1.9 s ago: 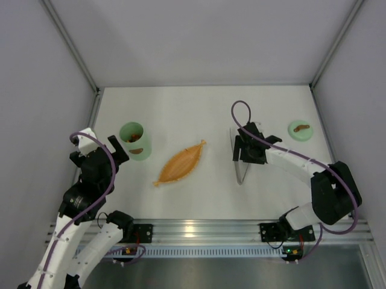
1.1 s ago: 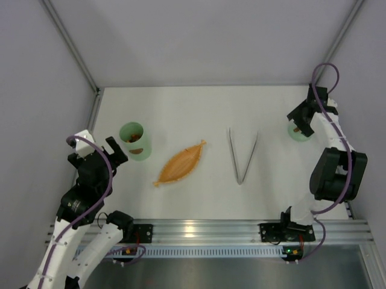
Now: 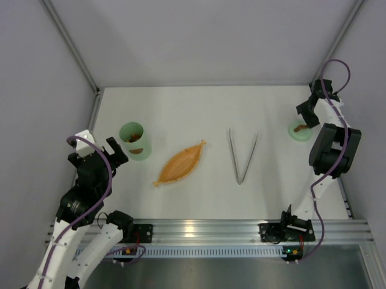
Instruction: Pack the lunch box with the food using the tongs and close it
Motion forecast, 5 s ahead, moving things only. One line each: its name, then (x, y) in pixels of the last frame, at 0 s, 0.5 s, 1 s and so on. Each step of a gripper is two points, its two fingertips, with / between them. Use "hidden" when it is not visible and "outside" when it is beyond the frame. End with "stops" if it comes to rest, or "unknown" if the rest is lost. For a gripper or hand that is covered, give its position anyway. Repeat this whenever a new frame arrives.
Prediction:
green lid with brown handle: (300, 131) (300, 131) (300, 131) (300, 131) (300, 132) (299, 123) (251, 119) (198, 116) (149, 113) (162, 114) (175, 115)
robot's left gripper: (94, 156)/(118, 146) (94, 156)/(118, 146) (94, 156)/(118, 146) (94, 156)/(118, 146) (94, 156)/(118, 146) (94, 156)/(118, 146) (91, 156)/(115, 145) (86, 158)/(109, 144) (88, 149)/(111, 135) (95, 145)/(116, 130) (90, 149)/(103, 130)
robot's right gripper: (300, 115)/(307, 126) (299, 120)/(305, 130) (298, 123)/(303, 132) (299, 126)/(302, 132) (300, 128)/(301, 131) (299, 120)/(302, 123) (231, 81)/(234, 82) (163, 106)/(167, 106) (146, 114)/(150, 113) (150, 115)/(153, 114) (178, 117)/(181, 116)

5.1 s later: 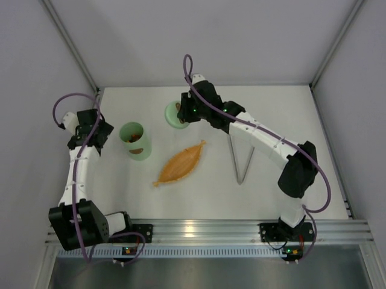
green lid with brown handle: (177, 115) (184, 118) (185, 118) (183, 117) (173, 111) (174, 124) (174, 133) (172, 134) (171, 137) stops
green cylindrical lunch box: (135, 141) (136, 141) (143, 142) (155, 143) (163, 145) (169, 146) stops
orange boat-shaped woven tray: (180, 164) (180, 164) (180, 164) (181, 165) (182, 166) (184, 169) stops
robot's left gripper: (93, 150)/(105, 131) (111, 157)/(117, 138) (122, 155)/(127, 137) (133, 154)/(140, 137) (143, 153)/(151, 137) (152, 150)/(161, 134) (147, 148)/(156, 131) (139, 144)/(146, 126) stops
robot's right gripper: (178, 115)/(182, 115) (185, 119)/(189, 118) (187, 119)/(190, 118) (184, 117)/(188, 116) (174, 115)/(177, 114) (176, 130)/(179, 128) (172, 133)/(175, 132) (170, 134)/(173, 132) (169, 136)/(172, 134) (167, 139)/(170, 137) (167, 139)/(170, 137)

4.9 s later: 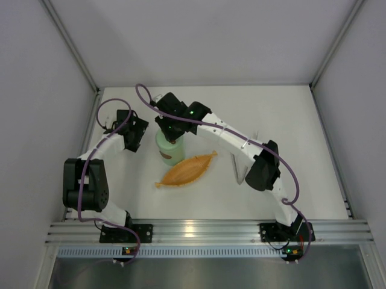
green lid with brown handle: (169, 138) (169, 137) (169, 135) (168, 135) (169, 134) (172, 133) (175, 132) (175, 133) (174, 134) stops
robot's right gripper: (167, 139)/(170, 137) (168, 137)/(171, 135) (168, 134)/(171, 133) (166, 134)/(169, 133) (168, 134)/(171, 132) (171, 132)/(174, 131) (174, 131)/(177, 129) (174, 132)/(177, 131) (173, 133)/(176, 132) stops

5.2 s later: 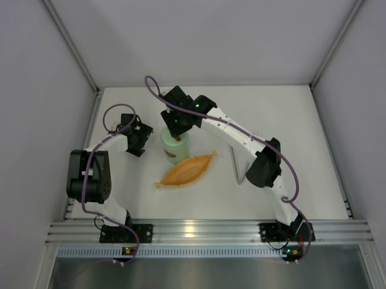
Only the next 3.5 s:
robot's left gripper: (144, 150)/(152, 133) (144, 150)/(152, 133) (144, 150)/(152, 133) (145, 150)/(152, 133) (145, 150)/(152, 133) (143, 142)/(152, 125) (138, 114)/(149, 98) (151, 89)/(172, 82)
robot's right gripper: (173, 135)/(179, 132) (174, 134)/(180, 130) (172, 134)/(180, 129) (169, 135)/(177, 130) (172, 137)/(181, 132) (173, 136)/(182, 131) (178, 118)/(190, 114) (241, 106)/(266, 106)

